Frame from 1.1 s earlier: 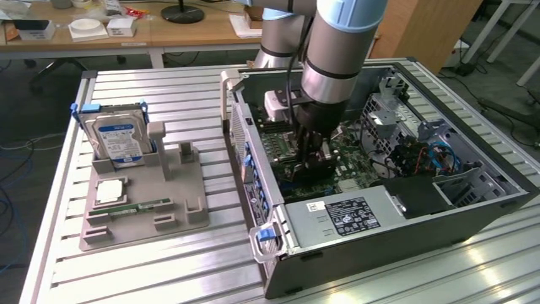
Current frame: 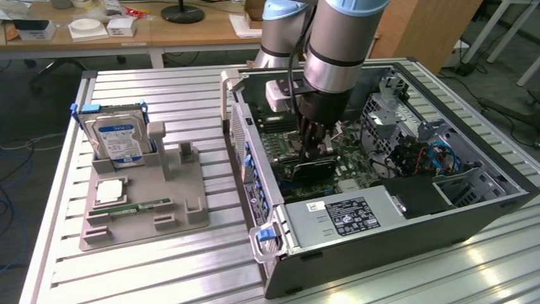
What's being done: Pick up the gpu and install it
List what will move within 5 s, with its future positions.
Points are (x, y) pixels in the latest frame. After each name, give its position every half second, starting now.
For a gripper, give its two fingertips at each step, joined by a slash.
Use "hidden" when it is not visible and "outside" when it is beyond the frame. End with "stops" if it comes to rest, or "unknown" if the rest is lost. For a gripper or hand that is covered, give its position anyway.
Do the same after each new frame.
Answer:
gripper: (303, 160)/(305, 164) (304, 161)/(304, 162) (300, 161)/(301, 163) (299, 161)/(299, 163) (300, 157)/(300, 158) (299, 154)/(300, 155) (291, 155)/(291, 157) (285, 157)/(286, 158) (283, 156)/(283, 157) (278, 157)/(278, 158) (278, 157)/(278, 158)

